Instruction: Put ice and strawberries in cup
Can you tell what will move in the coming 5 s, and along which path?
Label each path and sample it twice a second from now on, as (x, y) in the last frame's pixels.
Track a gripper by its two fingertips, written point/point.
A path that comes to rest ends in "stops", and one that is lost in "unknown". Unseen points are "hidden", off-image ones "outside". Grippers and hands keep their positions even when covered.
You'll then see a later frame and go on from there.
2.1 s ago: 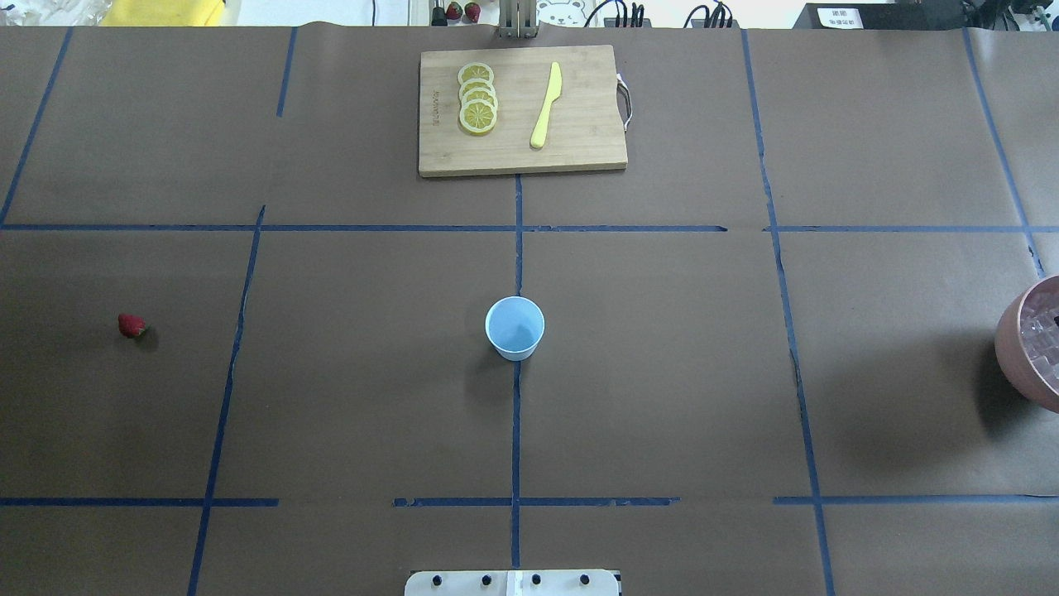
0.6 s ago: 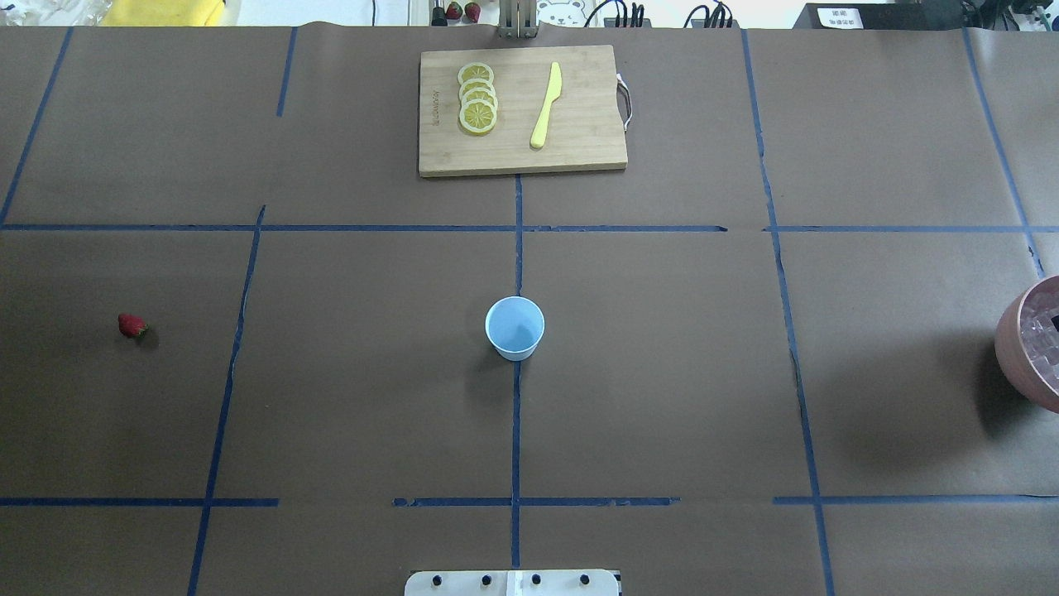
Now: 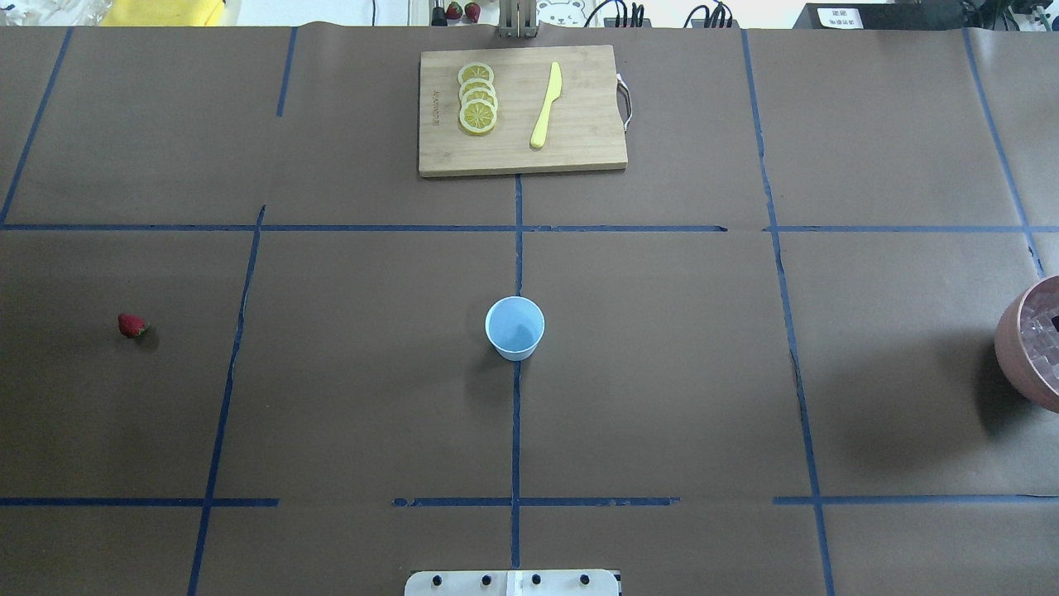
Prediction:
clear ice cube: hidden hidden hidden hidden hidden hidden (739, 220) (590, 281) (533, 305) (513, 311) (513, 316)
black robot gripper: outside outside outside outside outside outside (731, 216)/(749, 222) (579, 280)/(601, 283) (522, 307)/(545, 307) (503, 315)/(525, 315) (500, 315)/(526, 315)

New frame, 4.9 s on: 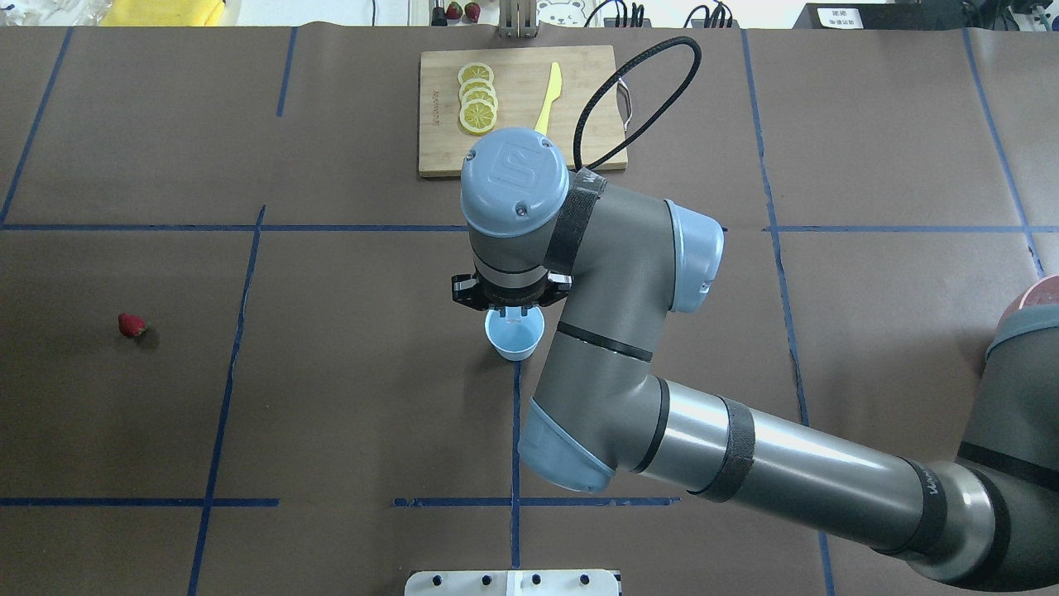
clear ice cube: (513, 311) (514, 338) stops
black robot gripper: (501, 315)/(525, 315) (495, 315)/(530, 315) (487, 312)/(539, 311) (519, 290)/(589, 290) (606, 271)/(672, 275) (774, 270)/(792, 281) (901, 280)/(904, 295) (989, 310)/(995, 323) (1034, 333)/(1044, 346) (1042, 339)/(1052, 351) outside

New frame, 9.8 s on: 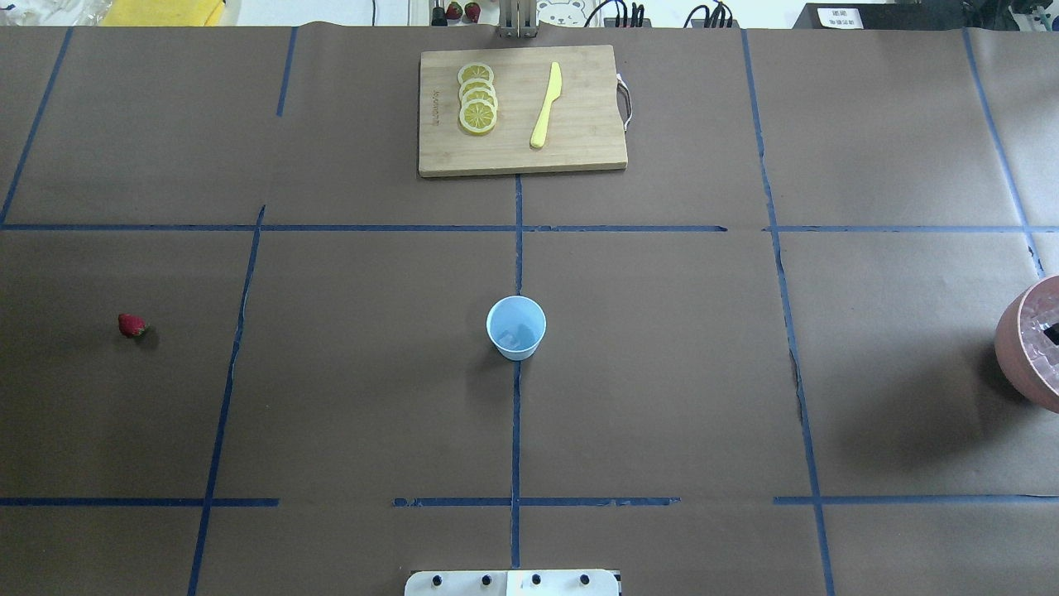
clear ice cube: (1046, 329) (990, 275) (767, 222) (602, 240) (565, 264) (540, 288) (516, 312) (515, 320) (518, 325) stops
black robot gripper: (1044, 329)/(1052, 339) (987, 273)/(996, 286) (757, 226)/(779, 224) (591, 245)/(614, 245) (553, 270)/(577, 269) (528, 295)/(553, 294) (503, 320)/(529, 318) (502, 316)/(546, 314) (506, 305)/(572, 303) (554, 296)/(626, 294) (704, 287)/(746, 293)

